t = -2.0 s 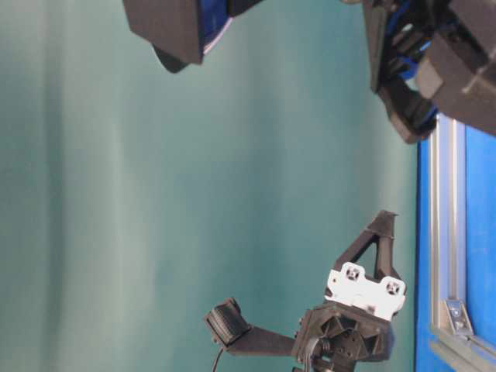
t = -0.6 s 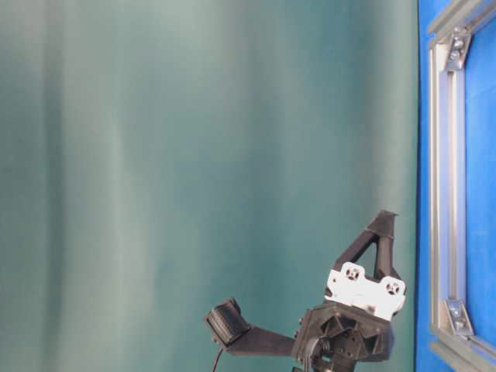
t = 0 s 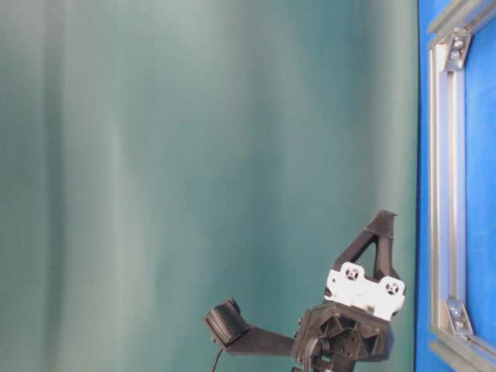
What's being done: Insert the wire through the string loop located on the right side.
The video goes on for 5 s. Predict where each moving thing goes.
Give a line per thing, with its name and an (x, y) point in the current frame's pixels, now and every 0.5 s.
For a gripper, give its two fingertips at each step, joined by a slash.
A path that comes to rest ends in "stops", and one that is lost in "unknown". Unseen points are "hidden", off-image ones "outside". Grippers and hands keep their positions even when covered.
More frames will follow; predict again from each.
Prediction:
left gripper: (394, 213)/(389, 212) (394, 213)/(389, 212) (394, 213)/(389, 212) (394, 213)/(389, 212) (394, 213)/(389, 212) (394, 213)/(389, 212) (394, 213)/(389, 212) (394, 213)/(389, 212) (399, 209)/(394, 208) (408, 202)/(403, 201) (419, 195)/(413, 194)

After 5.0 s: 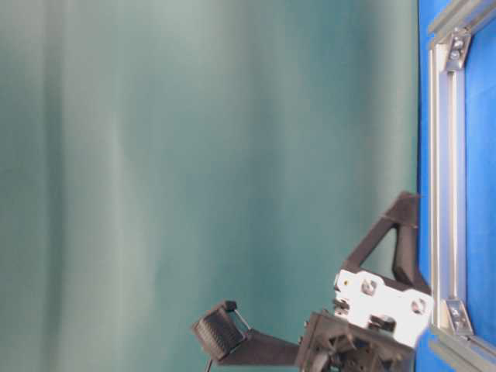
left gripper: (416, 195)/(411, 194) (469, 192)/(462, 190) (489, 190)/(481, 188) outside outside outside outside outside outside outside outside

